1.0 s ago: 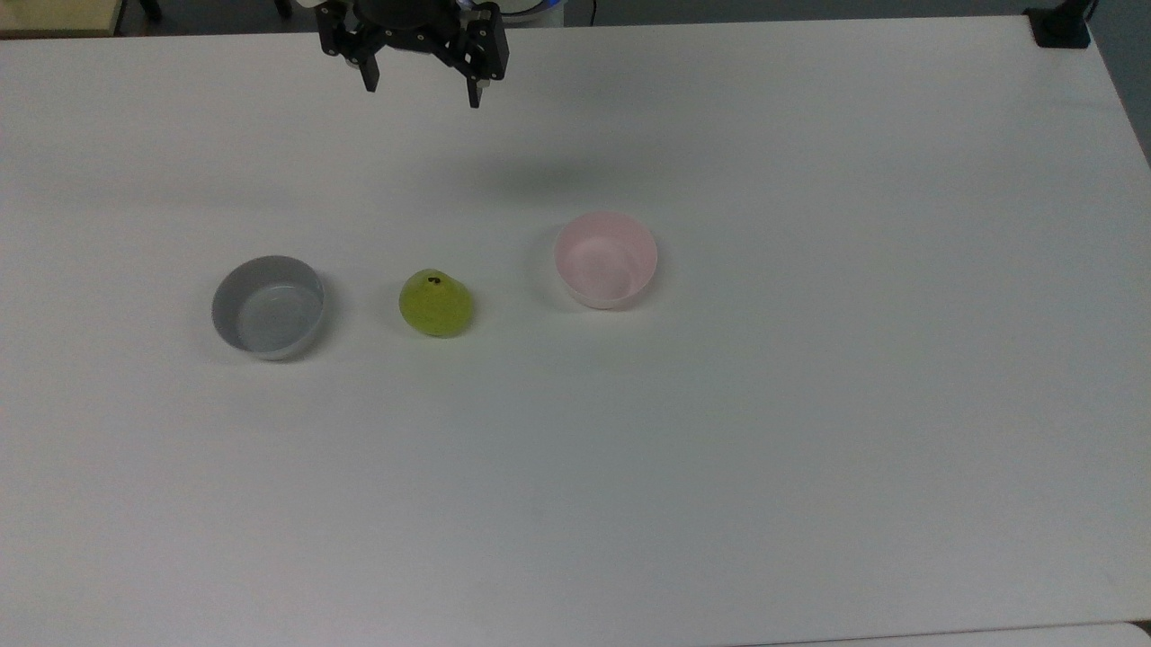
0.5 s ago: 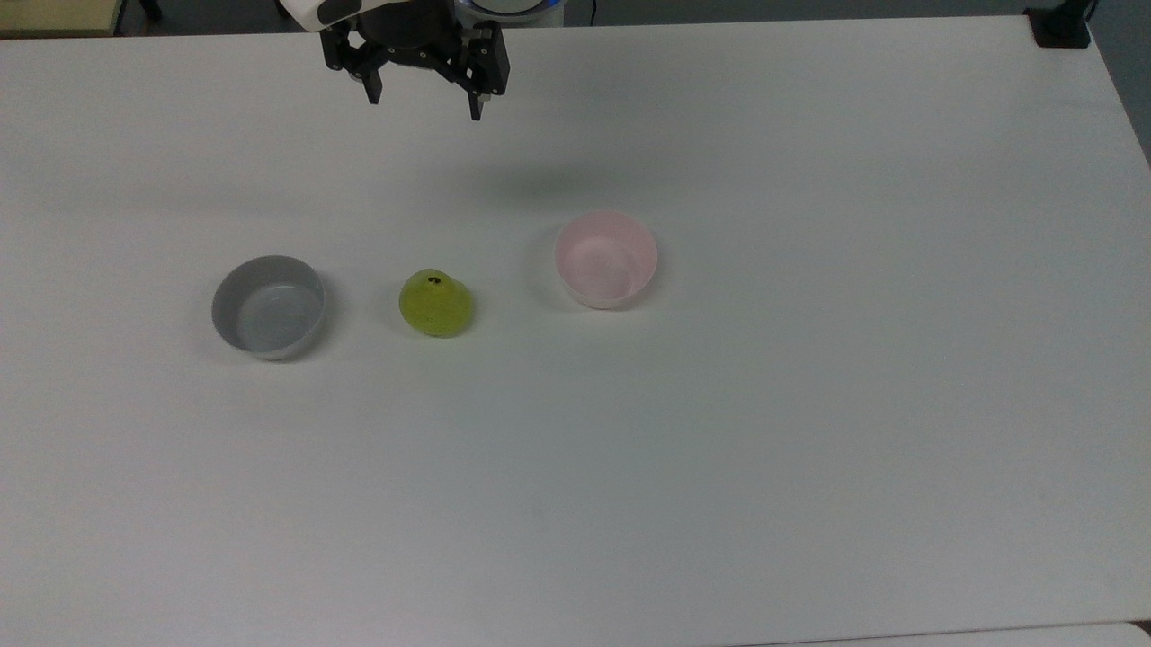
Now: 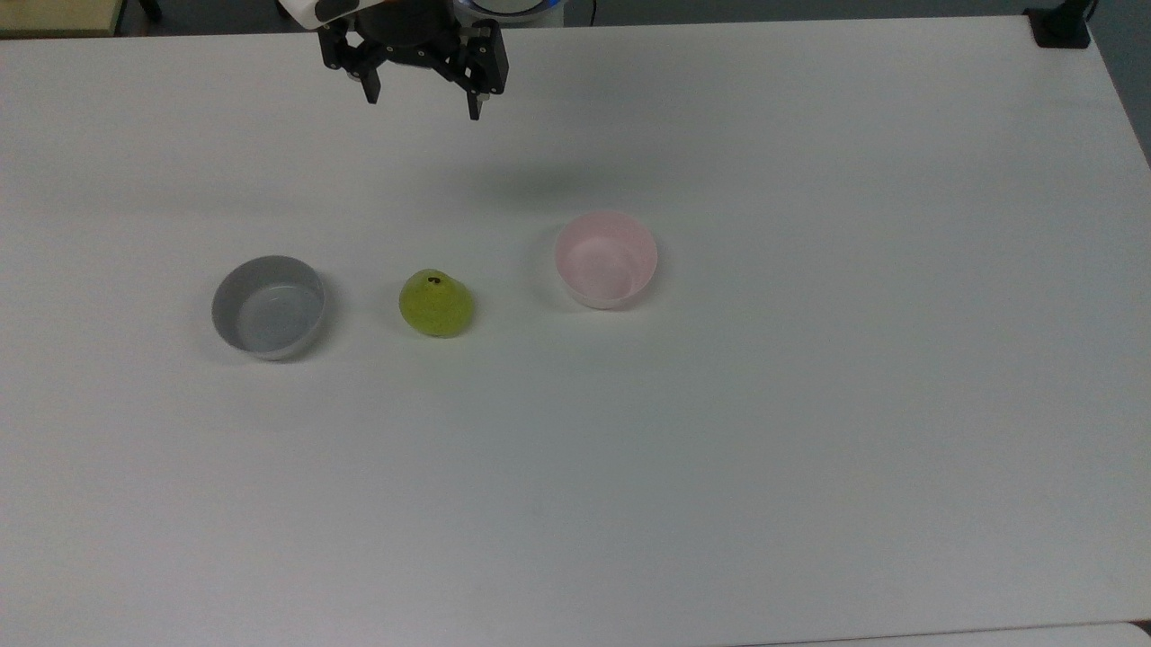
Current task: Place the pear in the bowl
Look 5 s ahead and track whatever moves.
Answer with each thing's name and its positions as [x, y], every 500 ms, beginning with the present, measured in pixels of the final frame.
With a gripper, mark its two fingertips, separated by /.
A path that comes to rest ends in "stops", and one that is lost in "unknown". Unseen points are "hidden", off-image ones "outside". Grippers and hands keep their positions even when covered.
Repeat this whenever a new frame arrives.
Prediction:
green pear: [435, 304] [435, 304] [435, 304] [435, 304] [435, 304] [434, 304] [430, 304] [433, 307] [414, 277] [432, 224] [578, 215]
gripper: [380, 97]/[472, 112] [388, 96]/[482, 109] [386, 104]/[481, 114] [386, 202]/[478, 203] [405, 274]/[489, 266] [395, 296]/[474, 285] [388, 301]/[462, 288] [398, 303]/[461, 291] [381, 279]/[450, 269] [389, 223]/[464, 213] [549, 213]/[620, 200]

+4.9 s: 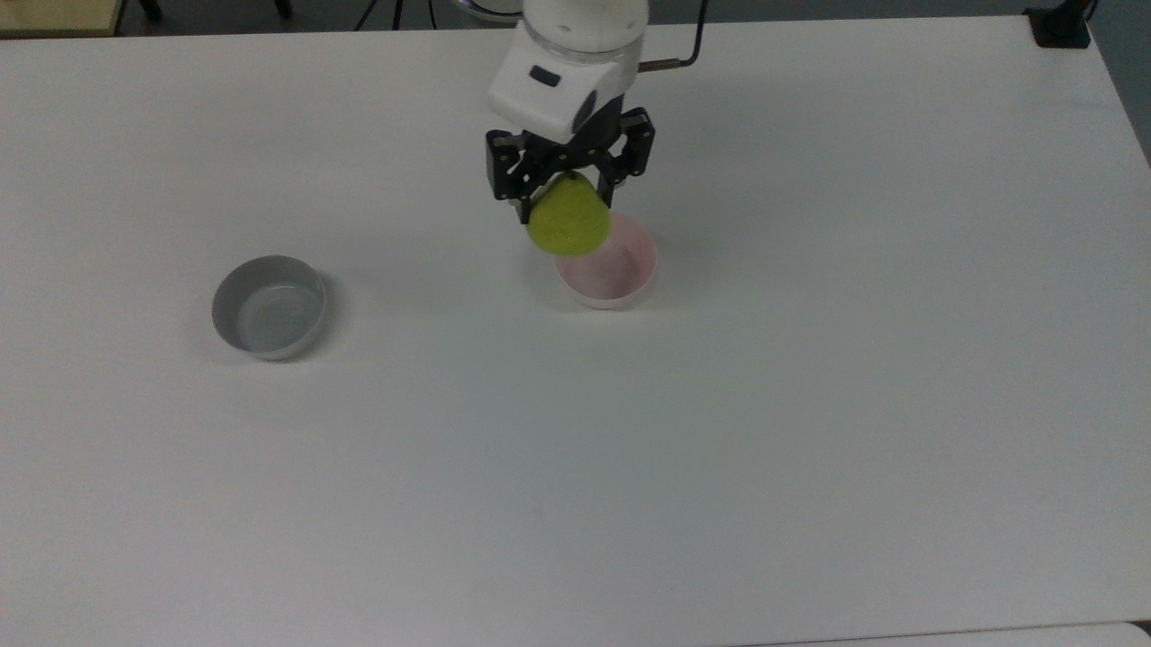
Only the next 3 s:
green pear: [568, 214] [621, 221] [622, 246] [619, 264] stops
gripper: [525, 215]/[598, 203] [585, 221]/[651, 205] [591, 247]/[650, 232] [586, 260]/[653, 243] [565, 236]/[643, 226] [459, 147]/[553, 154] [343, 110]/[438, 123]

